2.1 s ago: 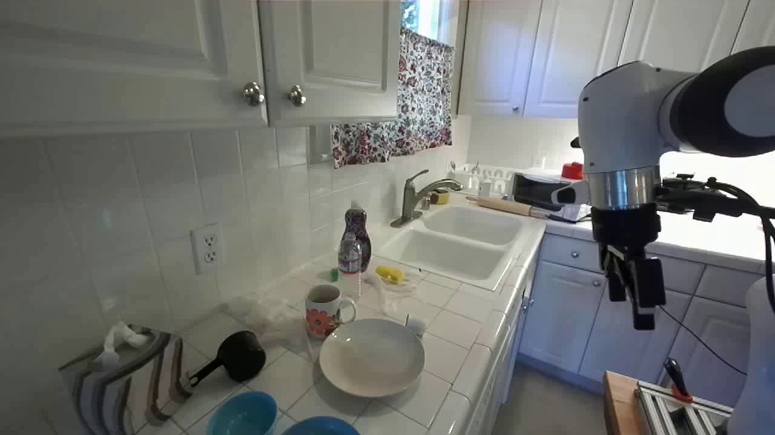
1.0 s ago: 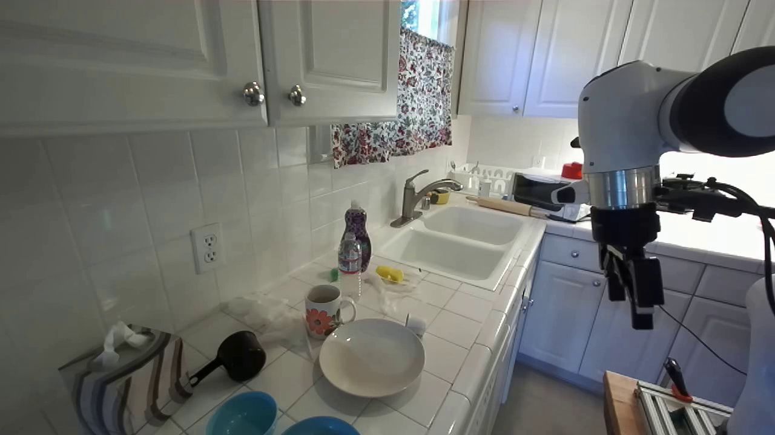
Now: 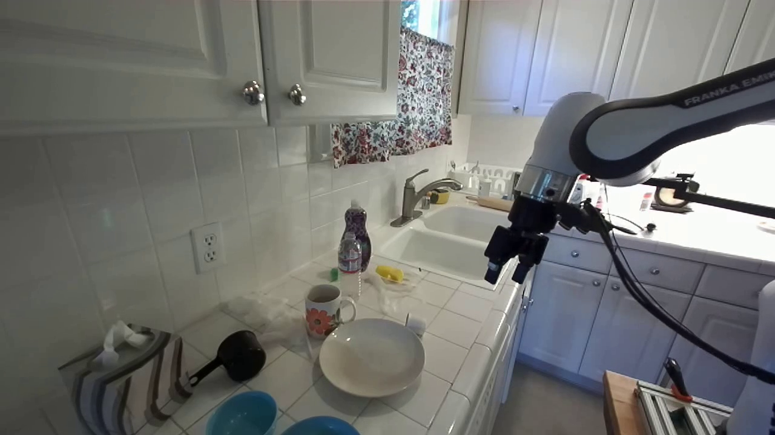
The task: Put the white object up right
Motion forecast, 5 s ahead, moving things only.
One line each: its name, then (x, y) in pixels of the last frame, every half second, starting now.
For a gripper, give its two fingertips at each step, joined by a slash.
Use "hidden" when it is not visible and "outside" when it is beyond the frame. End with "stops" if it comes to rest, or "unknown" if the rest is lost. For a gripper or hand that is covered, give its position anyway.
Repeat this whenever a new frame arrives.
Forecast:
gripper: (516, 282)/(491, 283) (485, 283)/(453, 274) (474, 292)/(441, 277) (490, 303)/(455, 295) (500, 284)/(468, 287) (499, 272)/(471, 281) (496, 271)/(472, 282) (489, 271)/(467, 283) (474, 276)/(462, 294) (467, 279)/(459, 298) (461, 282)/(453, 302)

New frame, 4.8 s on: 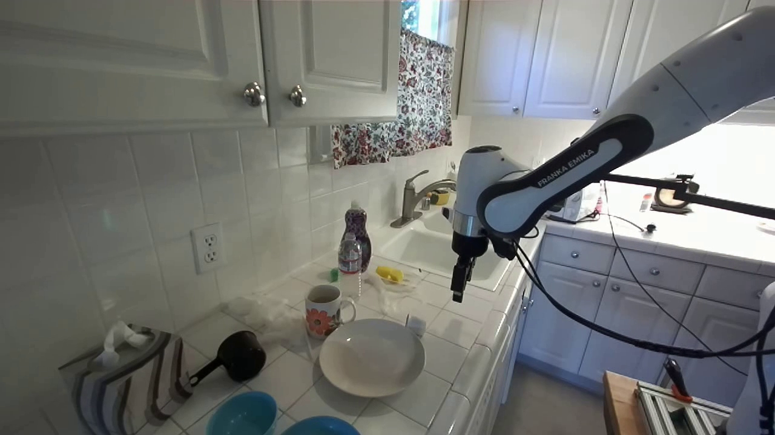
gripper: (466, 280)/(457, 299) (452, 287)/(446, 308) (438, 295)/(436, 317) (432, 301)/(431, 325) (427, 301)/(426, 325) (420, 305)/(419, 328) (420, 302)/(417, 324) (411, 309)/(408, 325) (401, 311)/(399, 322) (405, 307)/(400, 322) (413, 311)/(403, 327)

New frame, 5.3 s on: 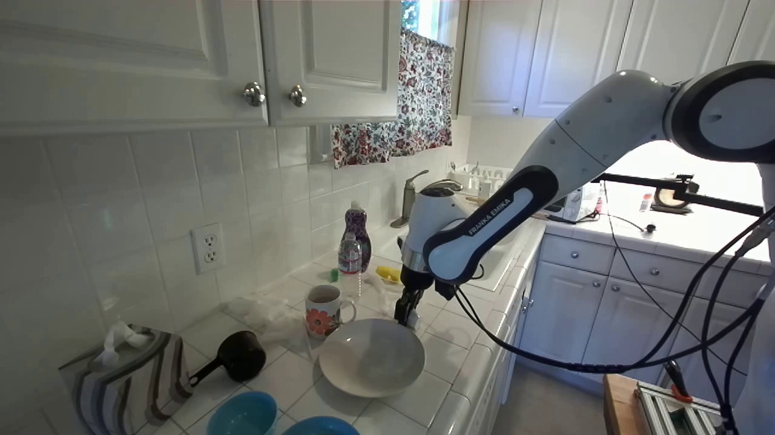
small white coffee pod: (409, 319) (405, 313) (406, 296) (404, 302) (403, 307) stops
gripper: (410, 314)/(402, 325) (403, 307)/(395, 317) (404, 289)/(396, 298) (400, 296)/(392, 307) (397, 299)/(389, 311) (398, 293)/(390, 304) (399, 292)/(391, 302) (404, 288)/(390, 305) (406, 295)/(390, 315) (410, 270)/(392, 286) (440, 282)/(426, 298)

